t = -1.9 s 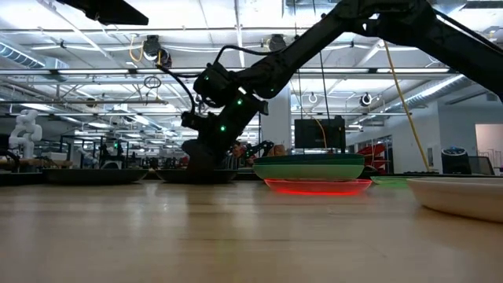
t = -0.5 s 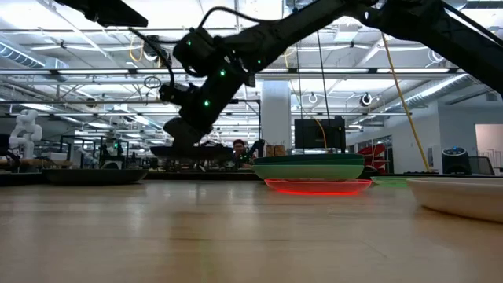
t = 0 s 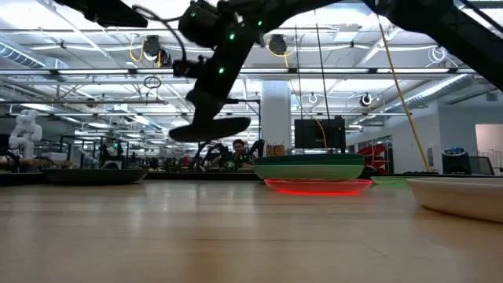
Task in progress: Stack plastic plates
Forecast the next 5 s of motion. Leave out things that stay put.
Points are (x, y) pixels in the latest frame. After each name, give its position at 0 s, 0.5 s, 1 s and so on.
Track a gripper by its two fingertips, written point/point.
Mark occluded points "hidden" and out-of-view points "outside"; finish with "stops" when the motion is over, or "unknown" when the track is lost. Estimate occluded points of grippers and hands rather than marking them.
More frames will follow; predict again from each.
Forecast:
black plastic plate: (210, 130) (244, 119) (265, 115) (293, 133) (307, 151) (308, 159) stops
robot's left gripper: (148, 25)/(148, 23) (147, 27)/(147, 25) (146, 29)/(145, 28) (147, 24)/(147, 22) (148, 23)/(148, 21) (149, 20)/(148, 18) (153, 32)/(154, 29) (162, 106)/(163, 105) (148, 139)/(150, 140) (139, 146)/(142, 146) (126, 146)/(132, 147)
robot's right gripper: (203, 130)/(203, 130) (238, 120)/(238, 120) (256, 112)/(256, 112) (285, 124)/(285, 124) (295, 139)/(296, 139) (294, 139)/(297, 139) (297, 126)/(299, 126) (321, 110)/(322, 111) (333, 81)/(333, 84) (330, 65)/(328, 68) (330, 65)/(328, 68)

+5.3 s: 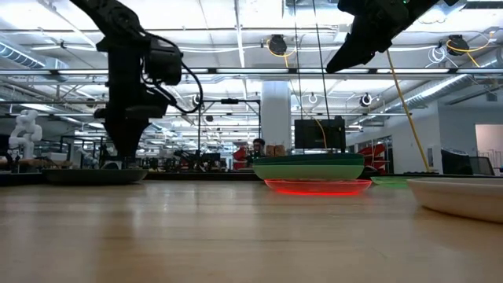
dark gray plastic plate: (95, 176) (95, 176) (95, 176) (95, 176) (97, 176) (135, 158) (197, 128) (238, 106) (254, 95) (262, 91) (284, 119)
robot's left gripper: (125, 155)/(132, 157) (120, 171)/(128, 173) (120, 173)/(128, 176) (118, 177)/(125, 180) (119, 182)/(123, 185) (132, 162)/(132, 162) (190, 123)/(190, 123) (231, 104)/(231, 104) (246, 93)/(246, 93) (255, 89)/(255, 89) (275, 116)/(275, 116)

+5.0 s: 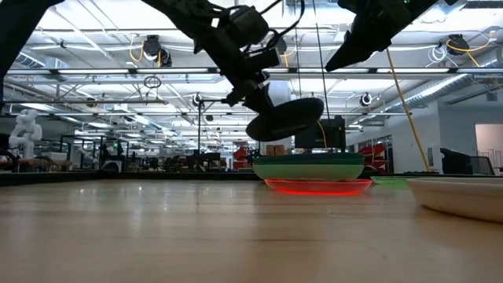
dark gray plastic plate: (284, 119) (290, 128) (290, 134) (287, 136) (284, 140) (308, 156) stops
robot's left gripper: (275, 116)/(275, 116) (281, 124)/(280, 124) (280, 126)/(280, 126) (279, 126)/(279, 127) (279, 126)/(279, 127) (280, 124)/(280, 126) (271, 126)/(272, 126) (235, 103)/(236, 103) (207, 83)/(208, 82) (191, 83)/(192, 82) (189, 84)/(190, 83)
robot's right gripper: (330, 64)/(328, 66) (328, 61)/(326, 64) (325, 58)/(323, 61) (325, 58)/(323, 61) (325, 58)/(323, 61) (325, 58)/(324, 61) (326, 60)/(325, 63) (322, 60)/(323, 63) (297, 54)/(299, 62) (354, 111)/(360, 119) (436, 147)/(447, 146)

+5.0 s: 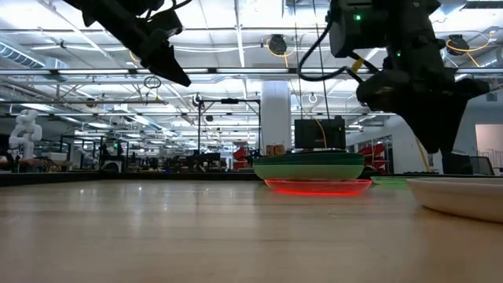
beige plastic plate: (486, 199) (486, 199) (486, 199) (486, 199) (486, 199) (486, 199) (486, 199) (486, 199) (481, 192) (456, 161) (432, 129)
robot's right gripper: (436, 147)/(447, 146) (441, 169)/(453, 167) (438, 173)/(449, 171) (442, 182)/(450, 180) (447, 181)/(448, 181) (449, 170)/(449, 170) (422, 170)/(423, 170) (418, 152)/(422, 155) (434, 152)/(419, 154) (442, 191)/(425, 189) (442, 187)/(441, 187)

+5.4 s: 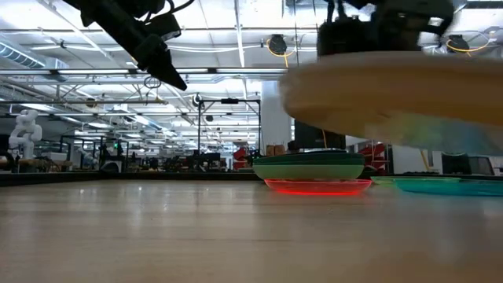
beige plastic plate: (413, 103) (306, 85) (294, 97) (301, 115) (302, 132) (304, 148) (305, 155) stops
robot's right gripper: (372, 133)/(372, 133) (322, 109)/(323, 109) (318, 100)/(318, 100) (343, 121)/(343, 121) (346, 132)/(347, 132) (343, 132)/(346, 132) (338, 125)/(344, 127) (350, 114)/(357, 115) (362, 102)/(370, 104) (397, 115)/(406, 117) (429, 167)/(438, 166)

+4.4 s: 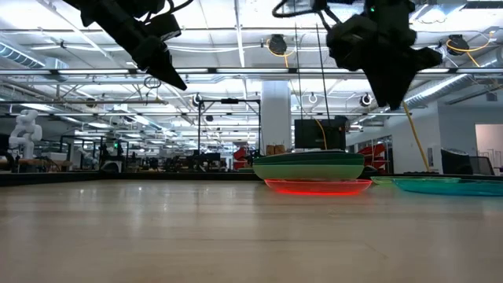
translucent blue plastic plate: (456, 187) (456, 187) (456, 187) (455, 185) (451, 177) (449, 183) (444, 182) (433, 170) (432, 160) (417, 144) (377, 119)
robot's right gripper: (387, 105)/(396, 107) (425, 158)/(434, 158) (437, 177)/(446, 176) (429, 185)/(438, 184) (429, 189)/(437, 187) (436, 187)/(439, 186) (414, 169)/(414, 169) (409, 146)/(409, 146) (425, 133)/(425, 133) (407, 115)/(407, 115) (367, 100)/(367, 100)

